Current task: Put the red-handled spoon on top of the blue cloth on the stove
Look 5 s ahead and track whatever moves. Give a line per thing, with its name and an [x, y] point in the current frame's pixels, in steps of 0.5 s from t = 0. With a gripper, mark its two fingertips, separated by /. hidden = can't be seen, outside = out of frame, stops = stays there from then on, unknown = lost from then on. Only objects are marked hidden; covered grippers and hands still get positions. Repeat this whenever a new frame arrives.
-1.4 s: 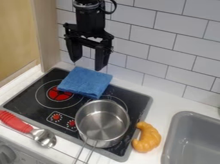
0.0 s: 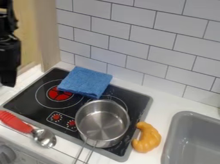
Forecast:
red-handled metal spoon: [27, 129] [27, 129] [27, 129] [27, 129] [26, 126] [23, 122] [21, 119] [22, 109] [26, 96] [34, 84] [58, 81]
black robot gripper: [10, 86]/[0, 99] [12, 95]/[0, 108] [16, 103]/[0, 118] [20, 108]/[3, 125] [15, 107]/[3, 121] [9, 105]/[2, 115] [3, 102]/[0, 108] [1, 92]/[0, 96] [3, 76]/[1, 80] [10, 63]/[6, 67] [36, 63]/[34, 67]

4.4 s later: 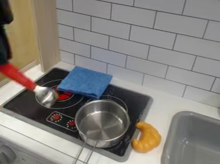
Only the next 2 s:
red-handled metal spoon: [29, 85] [53, 82] [76, 79] [94, 78] [90, 81]
black robot gripper: [5, 63]/[1, 67] [31, 63]/[28, 67] [58, 64]/[55, 67] [78, 64]/[76, 69] [73, 68]/[72, 74]

